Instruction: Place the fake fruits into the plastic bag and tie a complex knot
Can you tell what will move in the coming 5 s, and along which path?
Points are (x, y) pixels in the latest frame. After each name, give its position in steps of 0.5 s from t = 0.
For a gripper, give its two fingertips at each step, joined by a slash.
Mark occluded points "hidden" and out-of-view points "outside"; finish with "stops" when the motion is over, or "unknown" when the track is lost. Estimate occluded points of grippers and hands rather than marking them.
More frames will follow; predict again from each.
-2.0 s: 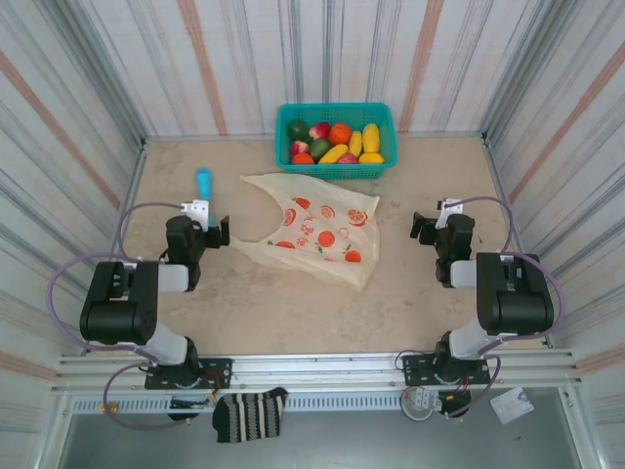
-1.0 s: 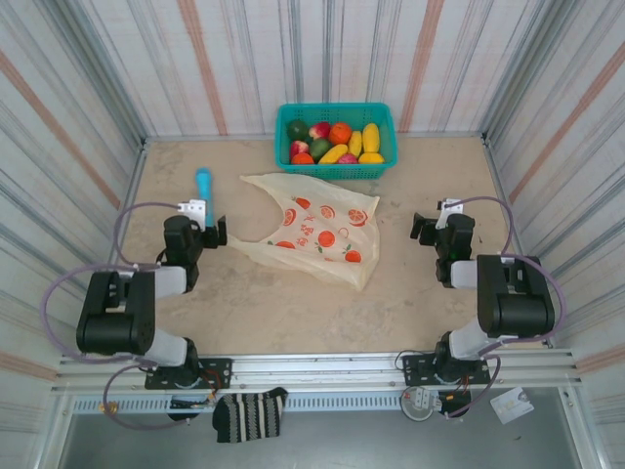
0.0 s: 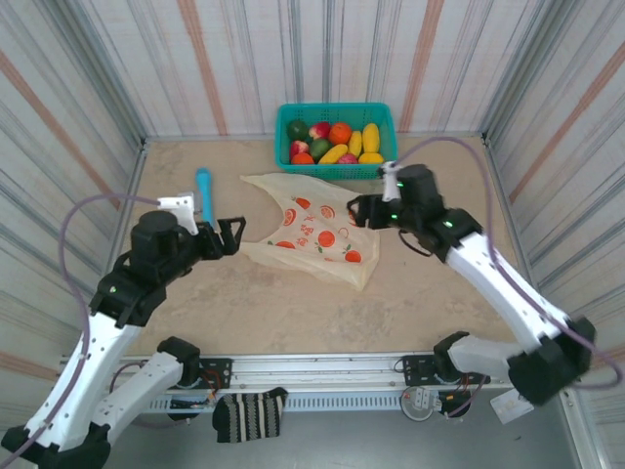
plastic bag with orange print: (314, 230) (314, 230) (321, 234) (338, 244) (342, 249) (341, 249) (340, 243) (334, 230) (327, 216) (322, 217) (318, 230)
robot's left gripper: (211, 224)/(243, 220) (200, 262)/(228, 242) (203, 267)/(225, 243) (234, 262)/(240, 235) (251, 250)/(252, 227) (248, 242)/(248, 227) (248, 199)/(248, 198) (253, 99)/(253, 99) (303, 210)/(303, 210) (291, 208)/(291, 209) (287, 211)/(287, 211)
robot's right gripper: (349, 206)/(376, 204) (288, 218)/(319, 211) (297, 213)/(306, 210) (326, 219)/(326, 219) (325, 223)/(325, 223) (324, 221)/(324, 221) (327, 207)/(327, 207) (340, 157)/(340, 157) (353, 222)/(371, 217) (367, 203)/(391, 200) (293, 227)/(305, 212)

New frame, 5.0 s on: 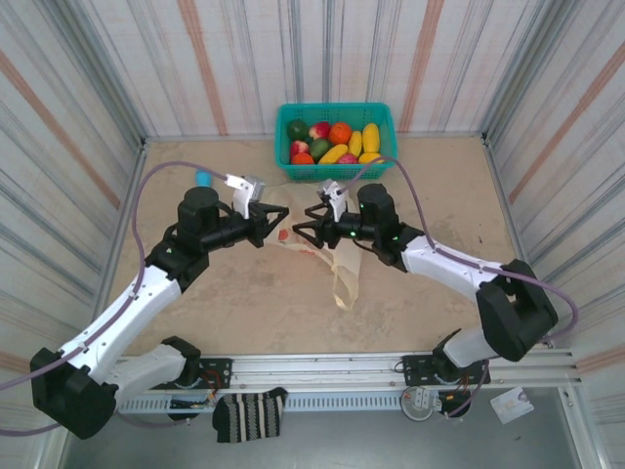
plastic bag with orange print: (318, 230) (318, 229) (318, 227) (317, 227) (317, 227) (315, 227) (312, 227) (310, 227) (310, 236) (304, 235) (290, 227)
teal fruit basket: (336, 141) (336, 141) (336, 141) (336, 141) (336, 141) (336, 141) (336, 141) (336, 141) (364, 151) (407, 177) (412, 203)
small orange fruit: (303, 161) (303, 161) (303, 161) (303, 161) (303, 161) (303, 161) (303, 161) (303, 161) (328, 173) (367, 190) (370, 199)
pink-red pomegranate: (348, 161) (348, 161) (348, 161) (348, 161) (348, 161) (348, 161) (348, 161) (348, 161) (376, 173) (410, 204) (397, 231)
large orange fruit: (340, 133) (340, 133) (340, 133) (340, 133) (340, 133) (340, 133) (340, 133) (341, 133) (368, 143) (415, 172) hidden
robot's left gripper: (287, 211)/(287, 211) (287, 211)/(287, 211) (280, 208)/(287, 210) (284, 222)/(294, 224) (293, 226)/(294, 226) (288, 220)/(288, 220) (278, 208)/(278, 208) (276, 207)/(276, 207) (275, 205)/(275, 205) (251, 191)/(252, 191) (221, 177)/(222, 177)
robot's right gripper: (294, 228)/(305, 212) (282, 210)/(283, 209) (283, 211)/(283, 211) (284, 215)/(284, 215) (283, 216)/(283, 216) (282, 218)/(287, 207) (336, 154)/(344, 152) (373, 151)/(373, 151) (414, 168)/(416, 168) (449, 213)/(456, 216) (396, 231)/(414, 237)

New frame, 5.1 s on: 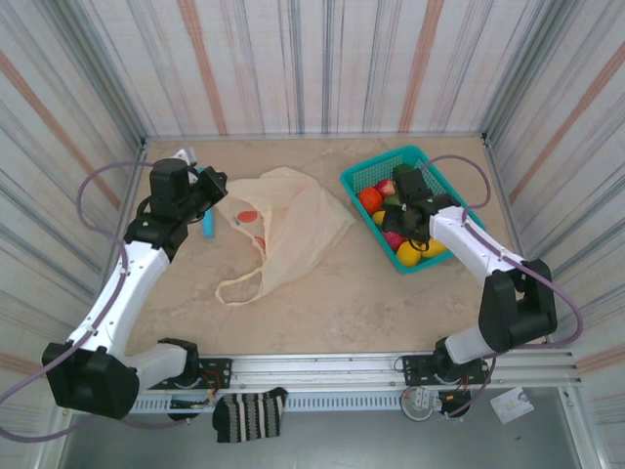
plastic bag with orange print: (287, 225) (290, 225) (293, 225) (298, 223) (305, 219) (306, 211) (300, 195) (302, 202) (300, 202) stops
teal fruit basket: (412, 208) (416, 209) (429, 222) (436, 231) stops
small orange fruit: (369, 200) (371, 199) (389, 205) (399, 209) (399, 209) (399, 209) hidden (399, 209) (399, 209) (401, 208) (406, 203)
pink-red pomegranate: (394, 236) (396, 236) (402, 244) (404, 249) stops
robot's left gripper: (225, 177)/(225, 177) (232, 177)/(232, 176) (237, 178)/(237, 178) (249, 182)/(249, 182) (262, 188)/(263, 188) (245, 203)/(245, 203) (286, 218)/(286, 218) (287, 219)/(287, 219) (284, 224)/(284, 224) (278, 226)/(278, 226) (277, 225)/(277, 225)
robot's right gripper: (388, 224)/(412, 231) (359, 220)/(379, 221) (377, 224)/(385, 226) (358, 216)/(382, 216) (281, 228)/(281, 228) (339, 186)/(340, 186) (310, 204)/(326, 203) (346, 188)/(363, 189) (396, 209)/(421, 217) (390, 202)/(415, 212) (391, 207)/(410, 214)

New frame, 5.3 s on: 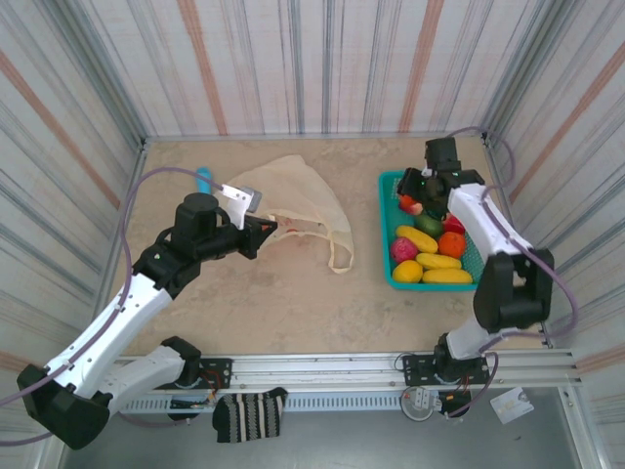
plastic bag with orange print: (296, 202) (290, 203) (284, 204) (294, 214) (302, 205) (299, 204) (307, 205) stops
small orange fruit: (409, 200) (345, 215) (280, 230) (272, 220) (294, 201) (295, 184) hidden hidden hidden hidden hidden
pink-red pomegranate: (404, 249) (404, 249) (404, 249) hidden (404, 249) (404, 249) (404, 249) (404, 249) (404, 249) (406, 242) (408, 235)
robot's left gripper: (276, 226)/(276, 226) (268, 231)/(268, 231) (261, 229)/(261, 229) (275, 220)/(275, 220) (273, 216)/(274, 216) (278, 226)/(278, 226) stops
robot's right gripper: (399, 186)/(419, 195) (298, 209)/(316, 207) (254, 231)/(270, 229) (251, 222)/(268, 221) (288, 181)/(315, 186) (290, 181)/(317, 183) (292, 195)/(304, 195) (352, 169)/(367, 173) (404, 232)/(423, 244) (395, 241)/(415, 257) (396, 241)/(412, 255)

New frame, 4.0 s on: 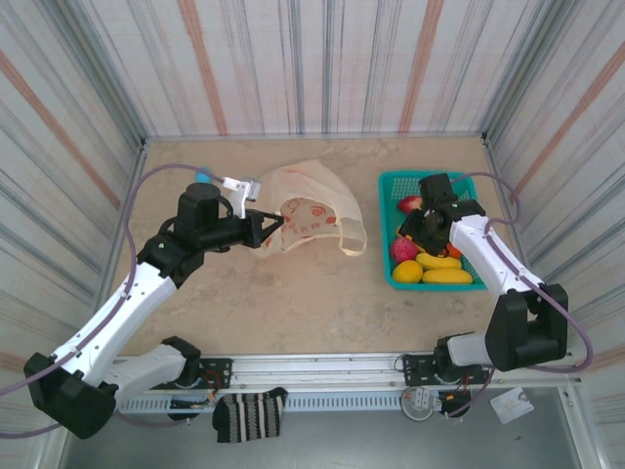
pink-red pomegranate: (404, 249) (406, 242) (408, 234) (399, 227) (350, 222) (300, 216) (281, 215) (279, 206) stops
robot's left gripper: (282, 221)/(282, 221) (281, 222)/(281, 222) (280, 222)/(280, 222) (276, 224)/(276, 224) (273, 223)/(273, 223) (271, 222)/(271, 222) (269, 209)/(269, 209) (268, 214)/(268, 214) (267, 218)/(267, 218) (271, 222)/(271, 222) (275, 226)/(275, 226)
robot's right gripper: (403, 232)/(423, 244) (395, 241)/(415, 258) (396, 241)/(412, 255) (402, 211)/(417, 224) (316, 216)/(334, 216) (286, 218)/(305, 217) (269, 201)/(295, 204) (277, 205)/(295, 206) (301, 211)/(316, 209) (387, 200)/(409, 206) (438, 229)/(464, 245)

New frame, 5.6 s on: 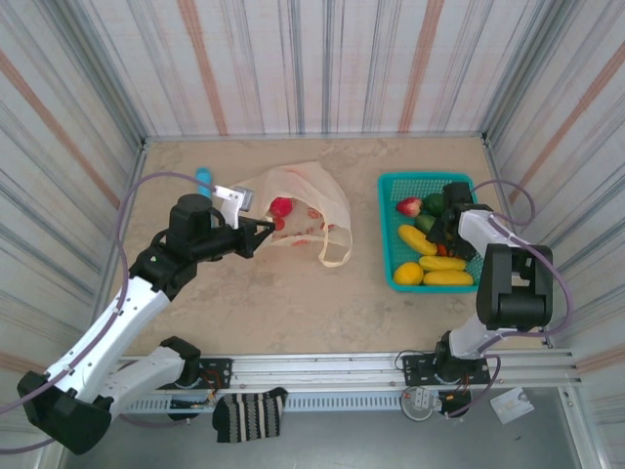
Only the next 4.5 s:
large orange fruit: (449, 246) (446, 244) hidden (315, 216) (291, 217) (271, 214) (264, 208) (263, 204) (263, 201) (263, 197)
robot's right gripper: (438, 239)/(463, 252) (434, 237)/(456, 248) (409, 210)/(433, 218) (329, 218)/(348, 214) (276, 227)/(295, 220) (246, 205)/(273, 201) (254, 211)/(275, 207) (278, 213)/(296, 209) (332, 180)/(351, 180) (405, 220)/(431, 226)

